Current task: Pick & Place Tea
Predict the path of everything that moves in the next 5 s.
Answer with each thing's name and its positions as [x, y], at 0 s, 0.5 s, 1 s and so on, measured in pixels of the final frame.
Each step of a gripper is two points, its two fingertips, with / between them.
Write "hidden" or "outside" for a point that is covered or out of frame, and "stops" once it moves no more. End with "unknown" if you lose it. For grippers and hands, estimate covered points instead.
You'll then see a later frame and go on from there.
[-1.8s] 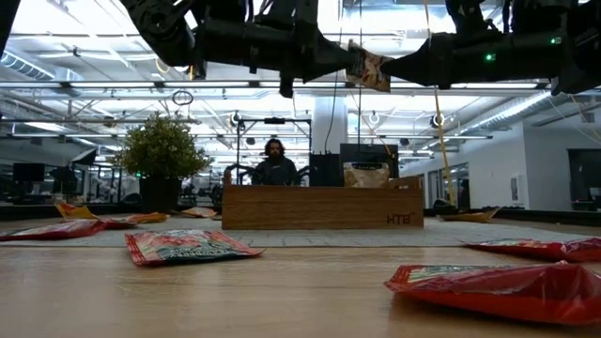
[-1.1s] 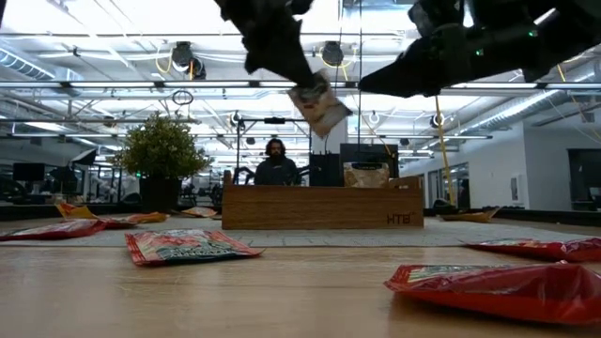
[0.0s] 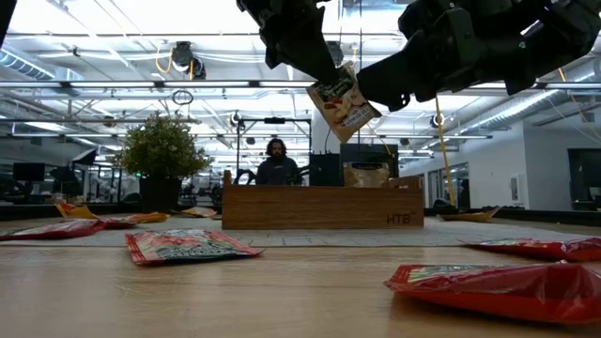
tan tea packet: [344, 102] [344, 102] [336, 110] [354, 127] [388, 130] [388, 142] [367, 166] [366, 180] [376, 185] stops
robot's left gripper: [339, 82]/[339, 82] [339, 82]/[339, 82] [333, 88]/[333, 88] [323, 61]/[325, 58] [322, 0]/outside [329, 3]/[331, 1] [328, 7]/[330, 5] [326, 9]/[328, 7] [326, 9]/[328, 7] [326, 9]/[328, 7] [326, 17]/[328, 15]
robot's right gripper: [354, 79]/[346, 91] [337, 84]/[331, 93] [333, 86]/[331, 89] [339, 118]/[339, 118] [399, 113]/[399, 113] [395, 126]/[395, 126] [361, 160]/[361, 160] [362, 166]/[362, 166] [362, 164]/[362, 162] [372, 126]/[370, 123] [372, 167]/[372, 167]

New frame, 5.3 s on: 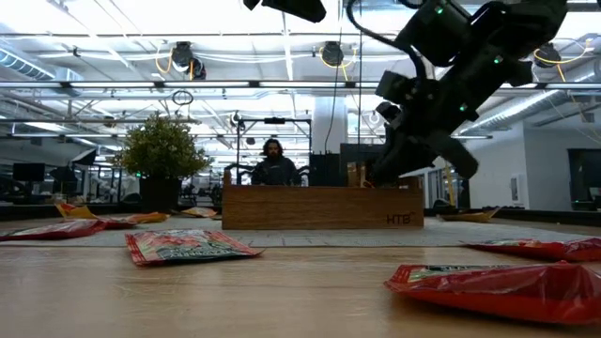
tan tea packet: [460, 217] [460, 217] [460, 217] [460, 217] [460, 217] [460, 217] [460, 217] [457, 217] [455, 217] [451, 217] [443, 208]
robot's left gripper: [325, 19]/[327, 18] [322, 23]/[324, 22] [326, 18]/[329, 16] [335, 5]/[338, 2] outside outside [240, 22]/[241, 19] stops
robot's right gripper: [370, 182]/[370, 182] [364, 163]/[364, 163] [435, 136]/[435, 134] [472, 184]/[479, 177] [477, 192]/[483, 185] [478, 201]/[484, 194] [486, 219]/[492, 211] [469, 215]/[473, 211] [468, 216]/[470, 210] [465, 231]/[465, 226] [467, 218]/[467, 218]

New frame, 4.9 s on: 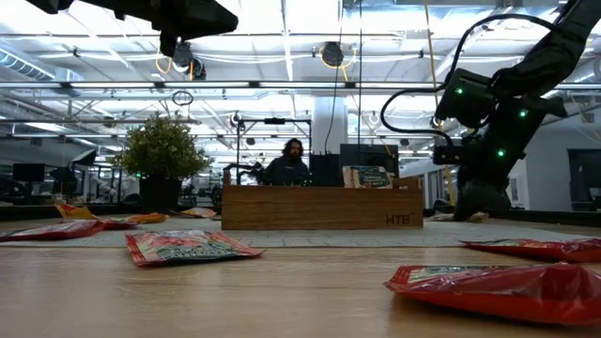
tan tea packet: [448, 217] [425, 170] [377, 127] [362, 114] [355, 109] [348, 104] [332, 101] [315, 99] [314, 98] [319, 105] [320, 111]
robot's left gripper: [241, 24]/[242, 20] [242, 21]/[243, 18] [288, 86]/[291, 76] [340, 110]/[352, 86] [337, 114]/[348, 95] [345, 97]/[345, 96] [302, 100]/[302, 100] [296, 98]/[296, 98] [308, 91]/[308, 91] [313, 92]/[313, 92] [315, 90]/[315, 90]
robot's right gripper: [466, 224]/[466, 224] [434, 176]/[434, 176] [383, 132]/[383, 132] [366, 126]/[366, 126] [366, 117]/[366, 117] [362, 117]/[362, 117] [353, 118]/[356, 114] [347, 94]/[343, 102] [314, 75]/[310, 87] [317, 85]/[312, 96] [319, 81]/[319, 81]

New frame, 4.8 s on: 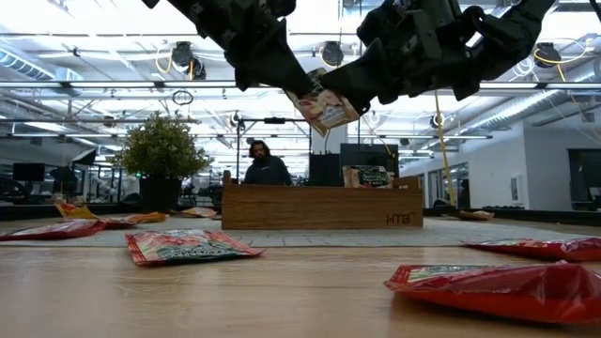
tan tea packet: [322, 102] [317, 125] [380, 147] [379, 164] [377, 172] [377, 174] [375, 185] [374, 191] stops
robot's left gripper: [315, 90]/[315, 90] [308, 64]/[309, 60] [292, 10]/[293, 7] [294, 5]/[294, 3] [294, 6]/[295, 2] [293, 7]/[294, 2] [293, 7]/[294, 3] [293, 7]/[294, 3] [296, 2]/outside stops
robot's right gripper: [318, 83]/[315, 87] [325, 115]/[325, 115] [386, 136]/[386, 136] [385, 155]/[385, 155] [380, 169]/[380, 169] [380, 172]/[380, 172] [380, 173]/[381, 172] [379, 169]/[380, 168] [412, 209]/[415, 202] [416, 221]/[415, 212] [407, 222]/[406, 215]

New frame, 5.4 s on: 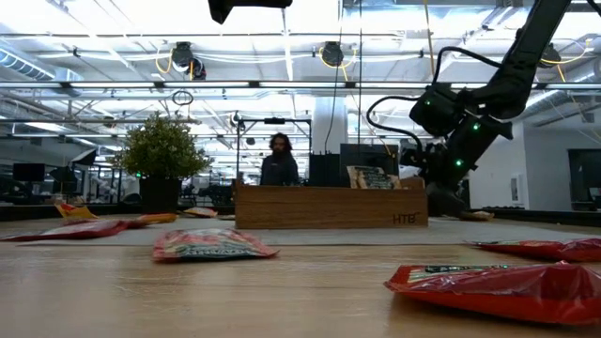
tan tea packet: hidden hidden [376, 159] [365, 110] [362, 99] [360, 104] [359, 100] [357, 99] [343, 106] [342, 109] [364, 137]
wooden tea box: [332, 205] [333, 205] [332, 205] [318, 205] stops
robot's left gripper: [296, 1]/outside [296, 2]/outside [296, 1]/outside outside [330, 93]/[334, 90] [340, 89]/[346, 80] [339, 100]/[352, 80] [348, 94]/[352, 88] [338, 94]/[338, 94] [339, 96]/[339, 96] [364, 155]/[364, 155]
robot's right gripper: [412, 223]/[412, 221] [404, 213]/[404, 213] [388, 164]/[388, 164] [380, 122]/[380, 122] [379, 114]/[379, 114] [380, 120]/[380, 120] [378, 116]/[378, 116] [376, 111]/[376, 111] [386, 112]/[387, 110] [404, 84]/[405, 84] [396, 85]/[396, 85]

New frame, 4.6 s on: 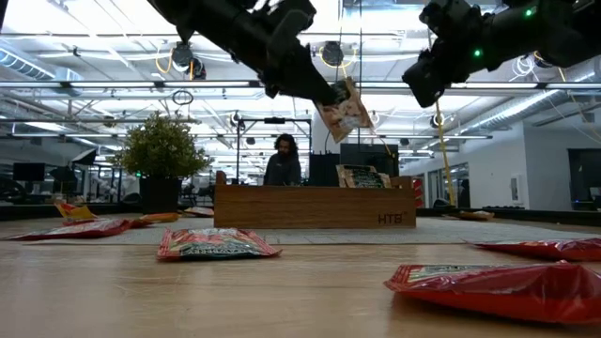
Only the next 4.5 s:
tan tea packet: [343, 110] [370, 143] [377, 165] [373, 179] [371, 189] [371, 191] [371, 191] [371, 192] [376, 190] [377, 191]
robot's left gripper: [339, 101]/[339, 101] [370, 158]/[370, 158] [371, 157]/[371, 157] [368, 175]/[369, 175] [364, 168]/[371, 172] [369, 104]/[380, 103] [374, 154]/[374, 154] [378, 178]/[378, 178] [375, 201]/[375, 201] [390, 110]/[390, 110]
robot's right gripper: [407, 82]/[407, 81] [399, 91]/[399, 90] [406, 90]/[406, 90] [411, 103]/[411, 103] stops

